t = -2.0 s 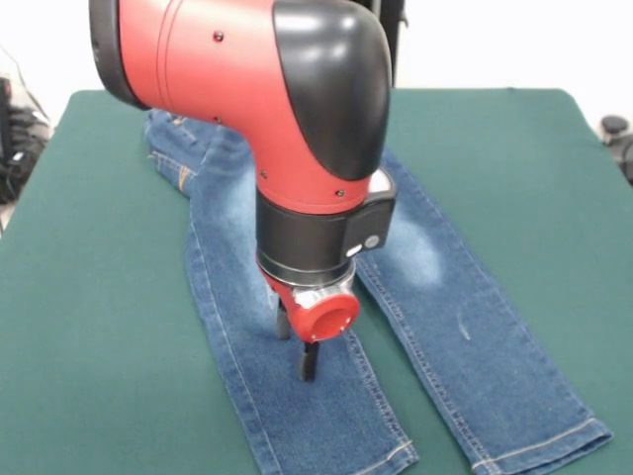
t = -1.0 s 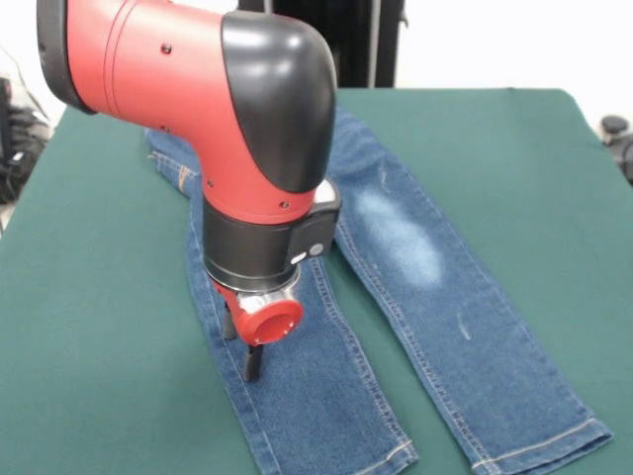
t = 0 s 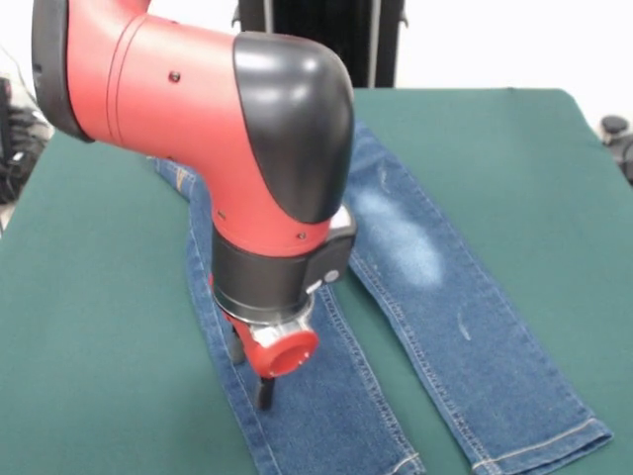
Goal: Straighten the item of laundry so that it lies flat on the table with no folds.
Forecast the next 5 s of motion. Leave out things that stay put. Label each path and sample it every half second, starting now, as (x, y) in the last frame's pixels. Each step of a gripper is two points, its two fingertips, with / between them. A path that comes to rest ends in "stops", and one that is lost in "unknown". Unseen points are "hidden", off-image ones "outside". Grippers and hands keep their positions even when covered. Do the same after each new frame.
gripper: (259, 401)/(241, 366) (289, 438)/(267, 401) (301, 456)/(278, 418) (304, 460)/(279, 421) (315, 473)/(288, 434) outside/(298, 440) outside/(313, 445) outside/(329, 459) outside outside outside

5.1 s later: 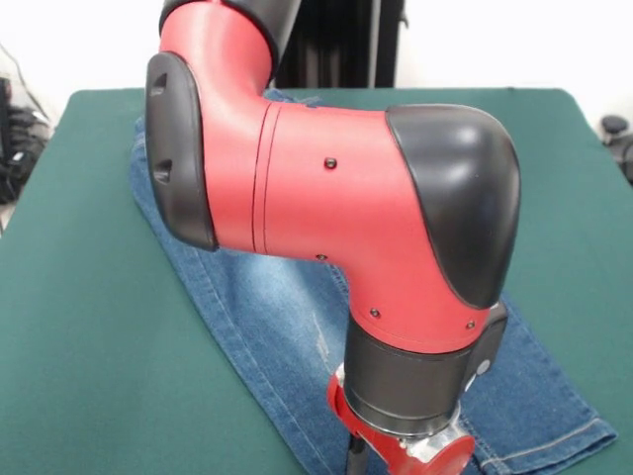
gripper: outside outside outside/(350, 451) (340, 455)/(311, 411) (265, 397)/(245, 353) (208, 319)/(196, 278) (183, 271)/(171, 231) (170, 226)/(160, 189) (204, 203)/(195, 168) (254, 224)/(242, 190) (274, 272)/(260, 239)

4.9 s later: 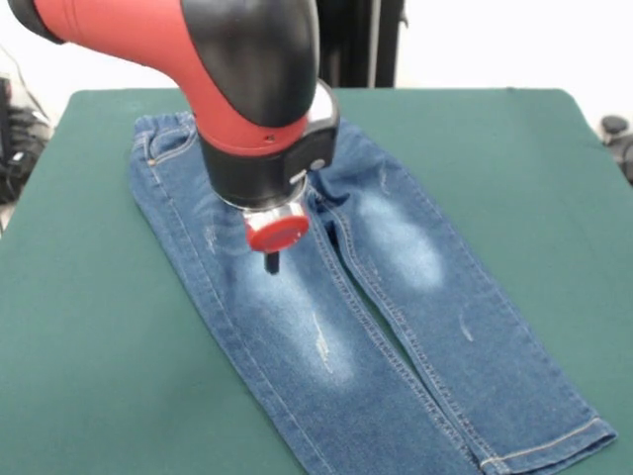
gripper: (269, 257)/(255, 224) (301, 296)/(286, 264) (367, 334)/(347, 301) (413, 373)/(391, 340) (420, 383)/(398, 348) (423, 386)/(402, 350) (441, 385)/(418, 349) (511, 376)/(479, 340) (546, 387)/(509, 351) (535, 400)/(501, 364) (520, 403)/(489, 369)

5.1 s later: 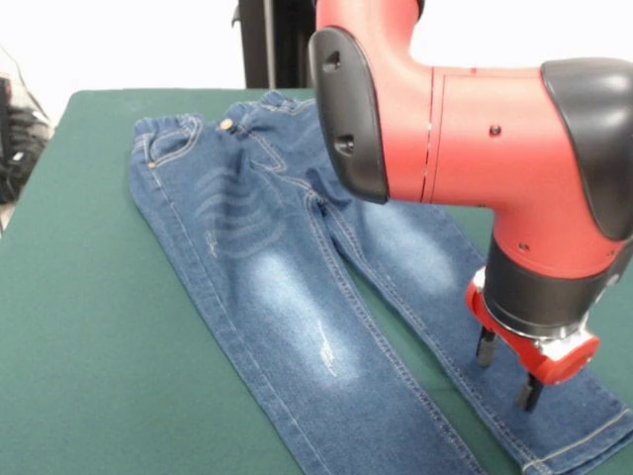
gripper: (521, 404)/(491, 370) (526, 410)/(496, 374) (545, 421)/(516, 384) (558, 427)/(528, 389) (539, 417)/(511, 379) (471, 368)/(448, 330) (343, 320)/(330, 282) (222, 241)/(221, 205) (195, 184)/(196, 151) (172, 150)/(173, 118) (148, 160)/(150, 130)

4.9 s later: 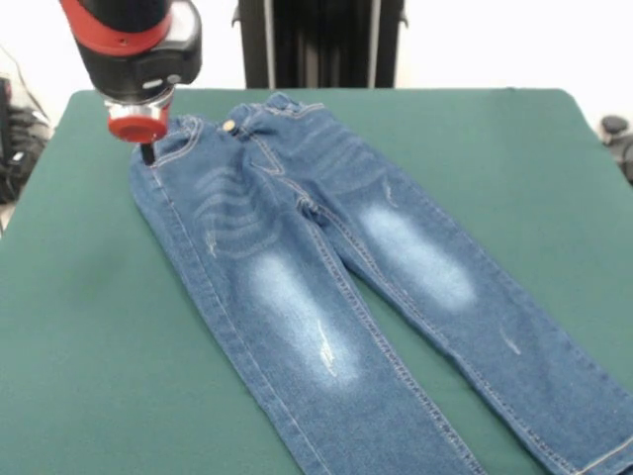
gripper: (151, 155)/(152, 125) (150, 175)/(151, 145) (173, 191)/(174, 162) (189, 200)/(187, 172) (187, 201)/(184, 173) (185, 202)/(179, 173) (185, 201)/(176, 173) (176, 195)/(168, 165) (141, 160)/(134, 128) (123, 147)/(117, 114) (145, 137)/(140, 105)

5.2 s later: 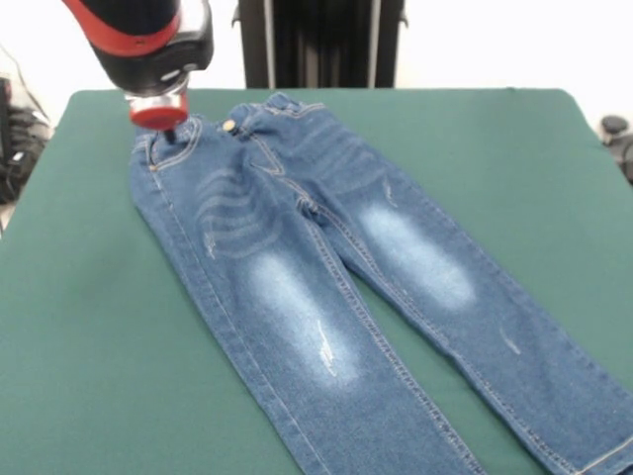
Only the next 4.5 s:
gripper: (178, 134)/(174, 102) (225, 141)/(220, 111) (245, 159)/(240, 129) (258, 169)/(252, 140) (257, 170)/(251, 140) (252, 172)/(245, 143) (223, 176)/(215, 146) (170, 175)/(163, 146) (114, 183)/(111, 154) (104, 196)/(99, 166)

